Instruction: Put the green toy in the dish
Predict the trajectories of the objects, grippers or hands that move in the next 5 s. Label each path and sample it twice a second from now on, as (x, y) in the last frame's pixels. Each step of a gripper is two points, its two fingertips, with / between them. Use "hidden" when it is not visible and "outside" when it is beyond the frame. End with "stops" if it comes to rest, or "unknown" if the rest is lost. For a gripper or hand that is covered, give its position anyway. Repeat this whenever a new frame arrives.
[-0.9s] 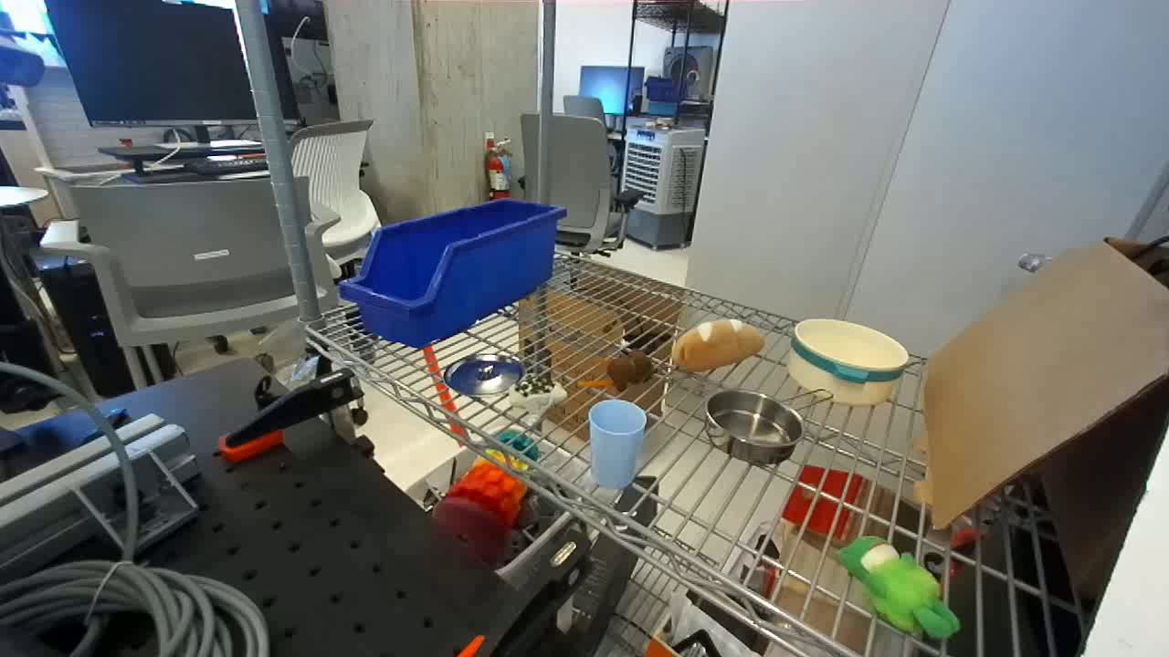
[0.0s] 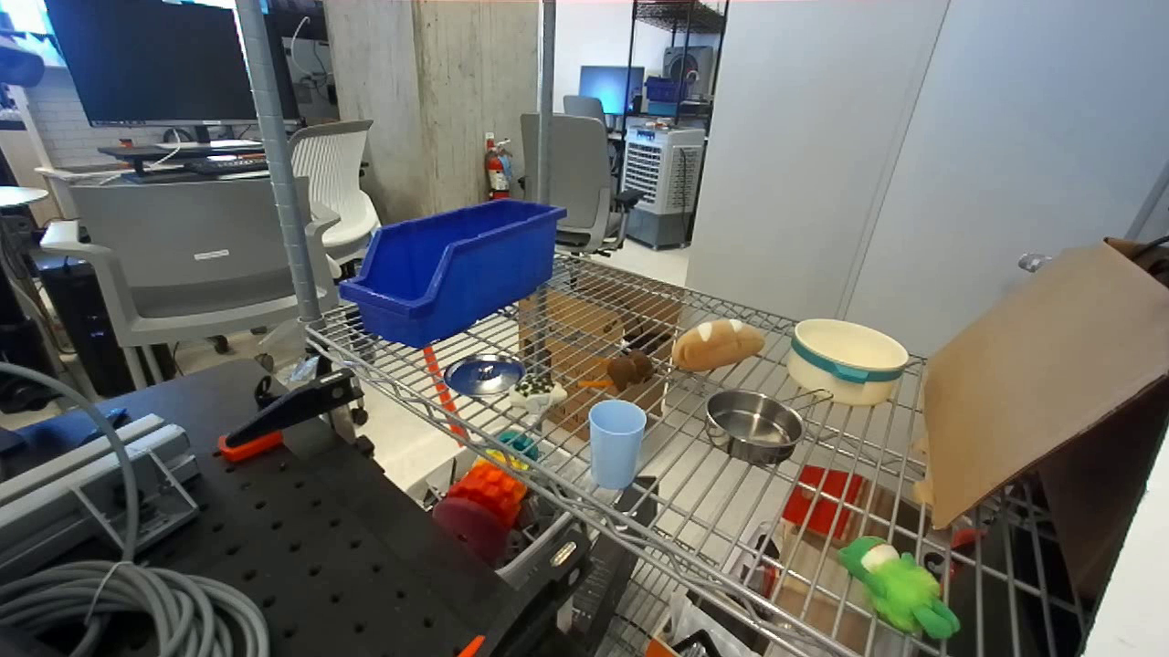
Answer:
green plush toy: (899, 586) (899, 586) (899, 586) (899, 586) (899, 586) (899, 586) (875, 576) (905, 462) (914, 279) (862, 284) (835, 324)
gripper: outside outside (1144, 210)/(914, 216) (1004, 435)/(852, 387) (987, 541)/(848, 475) (972, 611)/(841, 535) (903, 614)/(843, 574) (920, 495)/(891, 478) (923, 290)/(899, 282) (870, 301)/(851, 293) (839, 345)/(821, 335)

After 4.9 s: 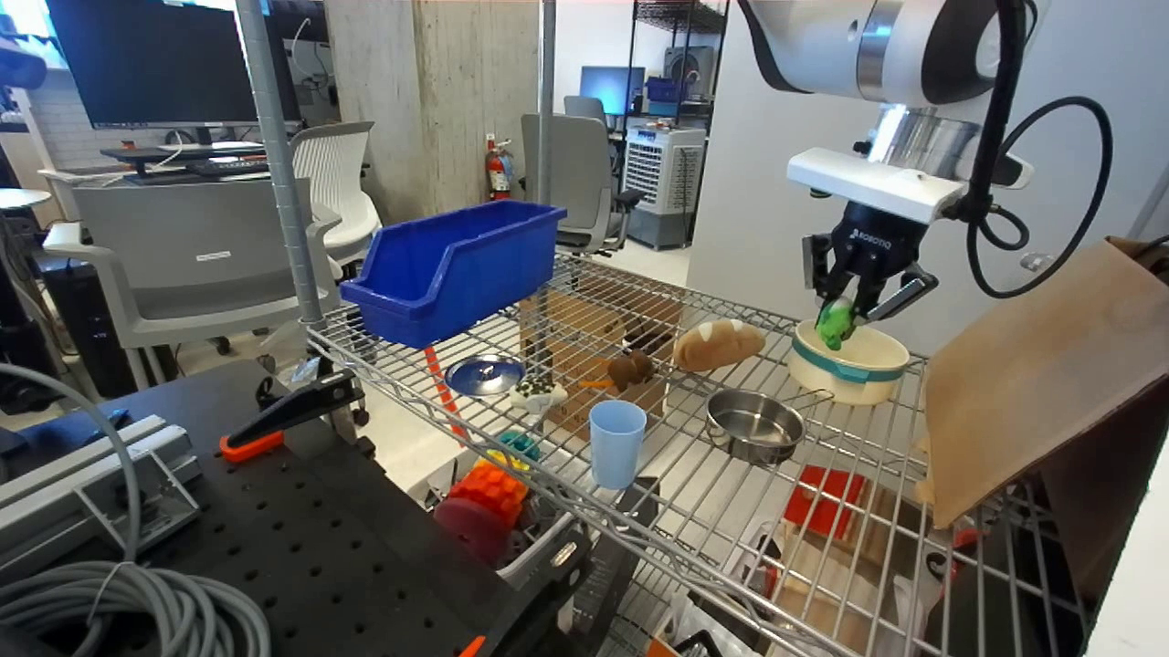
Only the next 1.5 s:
green plush toy: (837, 323) (828, 330) (826, 337) (824, 344)

